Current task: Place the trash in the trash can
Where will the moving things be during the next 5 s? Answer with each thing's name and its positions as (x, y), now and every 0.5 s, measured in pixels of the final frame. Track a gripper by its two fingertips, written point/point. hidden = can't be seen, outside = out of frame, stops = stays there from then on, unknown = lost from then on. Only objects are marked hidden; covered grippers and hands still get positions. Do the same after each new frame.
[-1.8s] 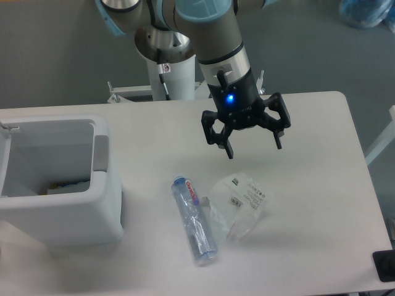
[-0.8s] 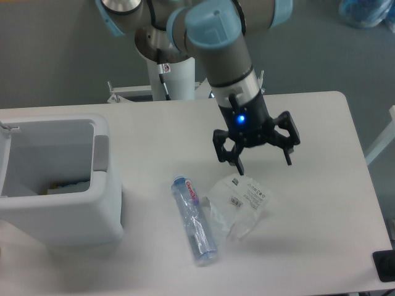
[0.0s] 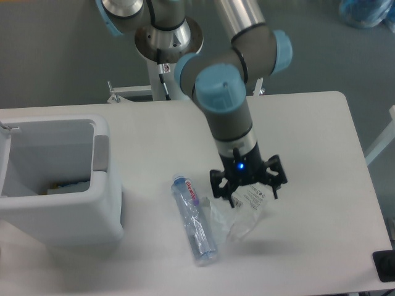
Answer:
clear plastic bottle: (194, 220) (194, 220) (194, 220) (194, 220) (194, 220) (194, 220) (193, 220) (193, 220) (193, 221) (193, 219) (197, 206)
gripper: (273, 197)/(233, 205) (249, 214)/(214, 226) (226, 230)/(191, 241) (222, 237)/(188, 247) (218, 240)/(184, 249) (217, 240)/(185, 250) (217, 241)/(186, 250) (215, 243)/(188, 250) (213, 244)/(191, 250) (212, 245)/(191, 251) (221, 253)/(196, 260)

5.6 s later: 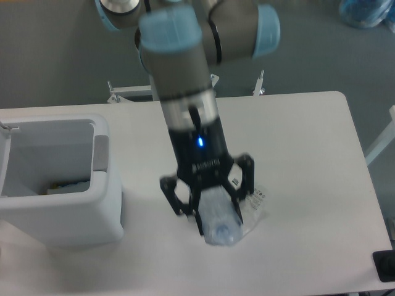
clear plastic bottle: (207, 183) (137, 179) (68, 175) (27, 176) (41, 178) (50, 180) (49, 184) (48, 188) stops
gripper: (239, 225)/(205, 235) (198, 179)/(155, 189) (70, 190)/(26, 192) (26, 204)/outside (31, 202)/outside (47, 172)/outside (249, 153)/(200, 170) (316, 170)/(278, 189) (319, 187)/(282, 199) (293, 187)/(259, 190) (278, 191)/(244, 193)

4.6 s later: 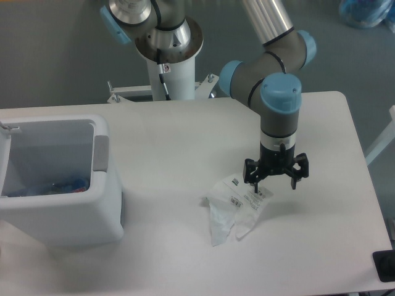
white plastic wrapper: (236, 207) (236, 207) (237, 207) (239, 207) (237, 200) (196, 171) (115, 133) (60, 120) (56, 136) (46, 154) (31, 176)
gripper: (290, 187)/(256, 190) (277, 191)/(244, 193) (268, 195)/(250, 196) (258, 196)/(258, 196) (256, 183)/(256, 183) (227, 138)/(227, 138) (139, 102)/(139, 102) (68, 101)/(68, 101) (65, 120)/(65, 120) (52, 137)/(52, 137) (57, 135)/(34, 115)

